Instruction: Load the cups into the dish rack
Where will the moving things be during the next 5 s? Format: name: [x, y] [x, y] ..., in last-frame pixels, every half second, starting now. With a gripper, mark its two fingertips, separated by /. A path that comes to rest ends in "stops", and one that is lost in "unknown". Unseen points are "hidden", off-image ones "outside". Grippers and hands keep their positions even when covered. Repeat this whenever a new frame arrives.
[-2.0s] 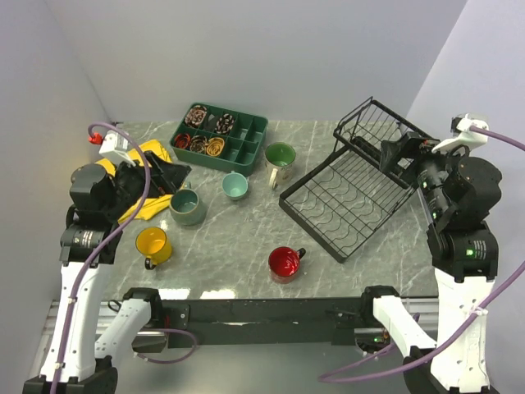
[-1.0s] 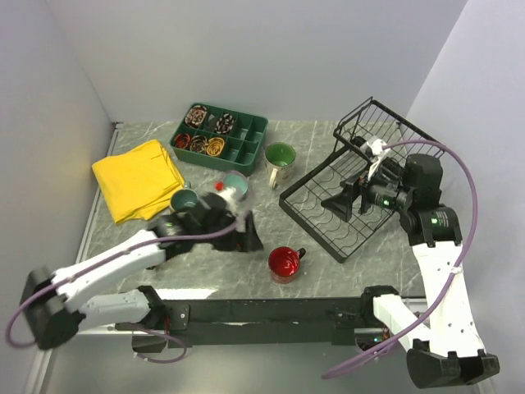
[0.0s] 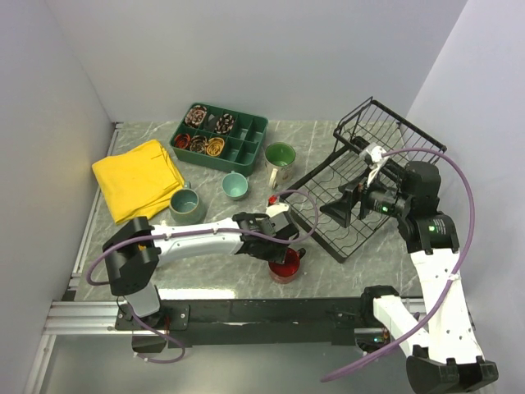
red mug: [285, 264] [283, 262] [263, 229] [258, 188] [270, 186] [273, 191] [273, 191] [278, 181] [298, 169] [322, 173] [331, 174]
robot's left gripper: [265, 255]/[280, 258] [268, 256]/[269, 257] [247, 217]/[248, 218] [247, 180]/[248, 181] [260, 180]/[261, 180] [264, 185]/[265, 185] [264, 185]/[264, 185] [259, 182]/[280, 206] [234, 186]/[261, 215] [225, 203]/[255, 222] [215, 208]/[244, 221]
robot's right gripper: [320, 207]/[337, 189] [321, 208]/[337, 190] [311, 220]/[317, 206] [303, 231]/[301, 226] [289, 211]/[288, 215] [282, 209]/[281, 213] [283, 212]/[282, 213] [286, 209]/[286, 210] [299, 185]/[300, 184] [333, 193]/[335, 191] [341, 191]/[344, 190]

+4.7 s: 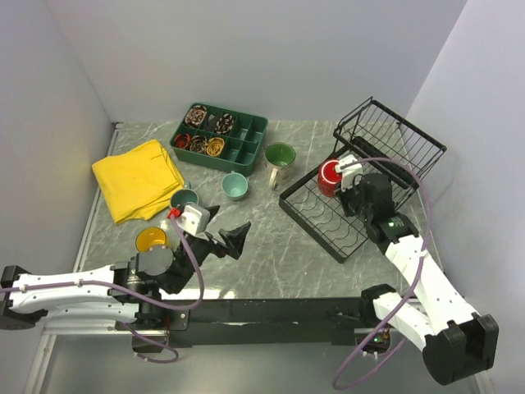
red mug: [331, 178] [331, 171] [330, 171] [330, 172] [332, 175] [333, 175] hidden [345, 164] [345, 163] [346, 162] hidden
robot's left gripper: [220, 206]/[249, 222] [214, 209]/[243, 221] [211, 212]/[239, 222] [210, 213]/[238, 222] [209, 214]/[238, 222] [209, 215]/[238, 223] [207, 217]/[235, 225] [207, 217]/[234, 225] [207, 218]/[236, 226] [208, 218]/[236, 225] [215, 207]/[242, 209]
robot's right gripper: [340, 196]/[343, 194] [339, 187]/[342, 186] [337, 187]/[340, 186] [336, 187]/[339, 186] [331, 184]/[345, 179] [326, 173]/[338, 167] [323, 183]/[325, 182] [331, 176]/[333, 175] [336, 172]/[339, 170] [336, 169]/[339, 167] [326, 167]/[338, 158]

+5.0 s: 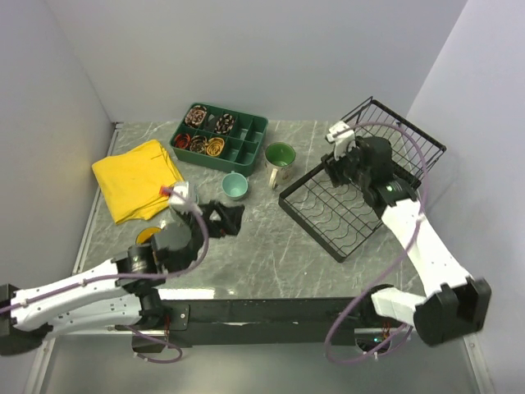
cream floral mug with green interior: [280, 163] [280, 163] [280, 163] [280, 163] [281, 164] [278, 165] [270, 138] [265, 109] [266, 101] [269, 101] [278, 106]
robot's left gripper: [215, 204]/[243, 205] [240, 174]/[267, 171] [254, 168]/[277, 163] [257, 166]/[273, 162] [263, 165]/[273, 163] [265, 163]/[265, 163] [252, 138]/[253, 138] [250, 119]/[250, 119] [261, 113]/[261, 113] [260, 115]/[260, 114] [271, 120]/[271, 119]
robot's right gripper: [325, 169]/[338, 159] [330, 185]/[350, 171] [330, 196]/[349, 183] [330, 197]/[348, 184] [329, 198]/[348, 185] [329, 198]/[348, 185] [322, 204]/[337, 189] [291, 185]/[300, 168] [283, 154]/[286, 145] [279, 141]/[280, 138] [273, 138]/[272, 139]

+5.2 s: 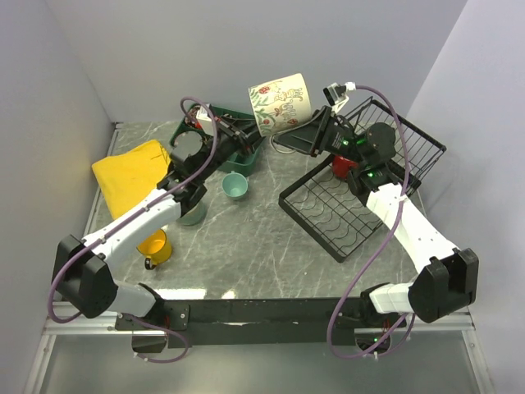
cream floral mug with green interior: [281, 107] [281, 103] [287, 112] [306, 128] [319, 149] [330, 170] [331, 173] [327, 177] [328, 176] stops
robot's left gripper: [273, 120]/[273, 120] [275, 118]/[275, 117] [277, 132]/[268, 111] [234, 162]/[233, 144] [212, 190]/[223, 178] [210, 200]/[221, 188] [208, 203]/[219, 190] stops
robot's right gripper: [274, 137]/[272, 137] [274, 135]/[274, 135] [280, 145]/[279, 145] [303, 154]/[304, 153] [332, 183]/[336, 181] [344, 205]/[348, 204] [336, 199]/[339, 199] [332, 198]/[336, 197] [331, 199]/[335, 198] [326, 193]/[336, 192] [316, 190]/[329, 187]

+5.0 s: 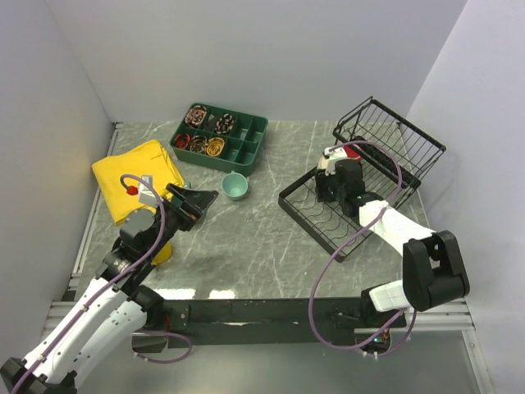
small light teal cup: [235, 186] [235, 186] [235, 186] [235, 186] [235, 186] [235, 186] [235, 187] [235, 194] [245, 206] [250, 220] [252, 216]
robot's left gripper: [205, 205]/[216, 192] [206, 206]/[217, 193] [212, 207]/[232, 196] [217, 201]/[238, 192] [218, 200]/[234, 194] [220, 194]/[230, 189] [224, 193]/[225, 192] [226, 195]/[226, 195] [240, 197]/[240, 198] [249, 209]/[249, 209] [251, 204]/[251, 205]
robot's right gripper: [316, 190]/[329, 187] [312, 187]/[325, 183] [313, 194]/[326, 181] [322, 195]/[337, 181] [323, 199]/[337, 185] [322, 201]/[336, 187] [321, 203]/[334, 189] [320, 208]/[330, 191] [306, 222]/[307, 193] [284, 232]/[274, 199] [267, 215]/[262, 191]

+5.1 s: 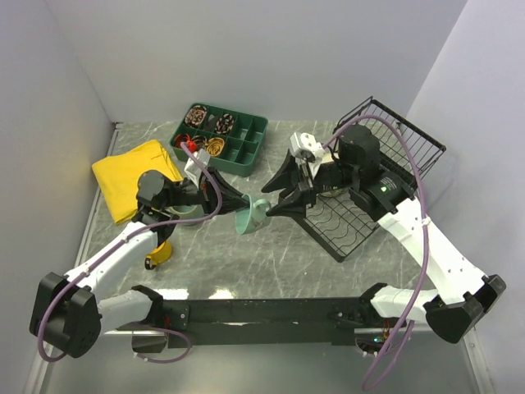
small light teal cup: [253, 215] [253, 212] [257, 209] [279, 205] [318, 206] hidden hidden hidden hidden hidden hidden
robot's left gripper: [252, 203]/[252, 203] [252, 199]/[252, 199] [253, 192]/[252, 203] [239, 178]/[246, 203] [200, 183]/[219, 210] [196, 194]/[216, 218] [195, 198]/[216, 221] [193, 198]/[214, 221] [192, 201]/[213, 223] [188, 203]/[210, 225] [186, 204]/[209, 225]
robot's right gripper: [265, 213]/[261, 191] [259, 201]/[258, 197] [258, 199]/[258, 198] [279, 196]/[279, 194] [326, 202]/[327, 200] [356, 207]/[356, 205] [362, 197]/[361, 195] [364, 194]/[363, 192] [373, 191]/[372, 190] [373, 188]/[372, 186] [376, 189]/[372, 182]

